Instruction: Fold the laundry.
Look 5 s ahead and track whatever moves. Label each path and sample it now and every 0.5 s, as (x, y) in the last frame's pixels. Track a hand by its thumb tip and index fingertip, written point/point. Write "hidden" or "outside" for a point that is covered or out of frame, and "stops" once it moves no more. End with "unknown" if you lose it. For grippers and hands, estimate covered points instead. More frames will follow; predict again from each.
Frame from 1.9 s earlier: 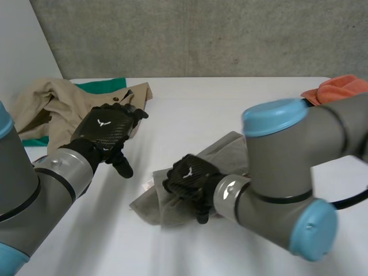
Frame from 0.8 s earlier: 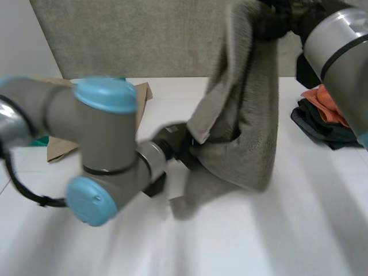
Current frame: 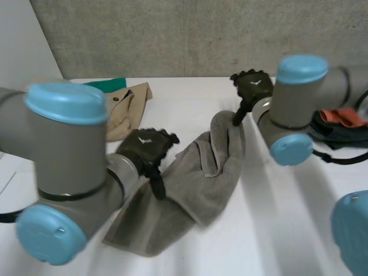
gray towel: (184, 189) (195, 191) (198, 188) (185, 166) (219, 159) (243, 165) (241, 165) (240, 159) (230, 141) (224, 149) (219, 157)
left robot hand: (161, 197)/(178, 141) (165, 220)/(191, 174) (185, 195)/(202, 166) (189, 113)/(200, 97) (147, 83)/(158, 71) (138, 129)/(152, 85) (157, 184)/(174, 133) (174, 187)/(187, 145) (173, 139)/(178, 123) (158, 159)/(163, 141) (143, 179)/(148, 158)
right robot hand: (236, 123)/(232, 78) (256, 189)/(238, 147) (267, 202)/(250, 155) (232, 177)/(232, 155) (222, 142)/(211, 123) (226, 146)/(205, 104) (285, 142)/(263, 115) (283, 136)/(276, 125) (303, 110)/(290, 99) (293, 125)/(281, 113) (282, 140)/(272, 126)

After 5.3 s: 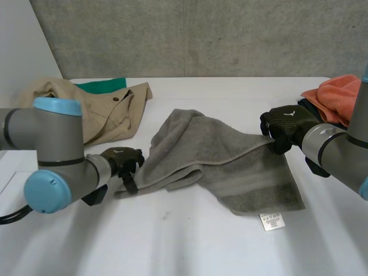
gray towel: (216, 162) (210, 142) (213, 86) (217, 64) (209, 131) (208, 134) (207, 135) (207, 135) (207, 135) (195, 129) (207, 130)
tan trousers: (78, 115) (78, 115) (78, 115) (78, 115) (77, 115) (76, 114) (70, 117) (68, 121) (55, 117) (58, 119) (59, 120)
left robot hand: (135, 191)/(140, 168) (112, 126)/(119, 108) (98, 87)/(107, 72) outside (108, 144)/(119, 132) (97, 123)/(111, 108) (54, 107)/(59, 83) (88, 123)/(102, 86) (73, 120)/(77, 103) (77, 127)/(89, 91) (92, 126)/(101, 98)
right robot hand: (275, 149)/(266, 135) (295, 119)/(285, 107) (310, 66)/(301, 55) (300, 72)/(293, 61) (280, 164)/(272, 153) (285, 166)/(277, 155) (286, 165)/(277, 155) (284, 166)/(275, 155) (284, 166)/(276, 155) (276, 124)/(266, 112) (288, 99)/(277, 86)

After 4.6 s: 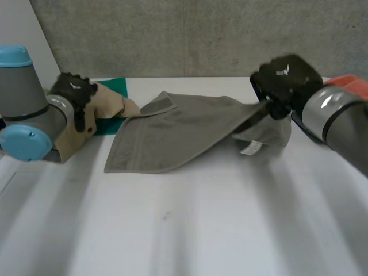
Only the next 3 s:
gray towel: (193, 128) (211, 130) (212, 137) (203, 90) (209, 24) (206, 71) (203, 118)
left robot hand: (81, 129)/(95, 87) (95, 125)/(102, 101) (104, 114)/(109, 101) (94, 63)/(102, 53) (80, 30)/(90, 22) (87, 88)/(99, 76) (95, 145)/(108, 131)
right robot hand: (274, 114)/(263, 101) (292, 95)/(280, 83) (295, 97)/(284, 86) (296, 73)/(288, 65) (314, 31)/(308, 24) (315, 93)/(307, 84) (316, 154)/(306, 144)

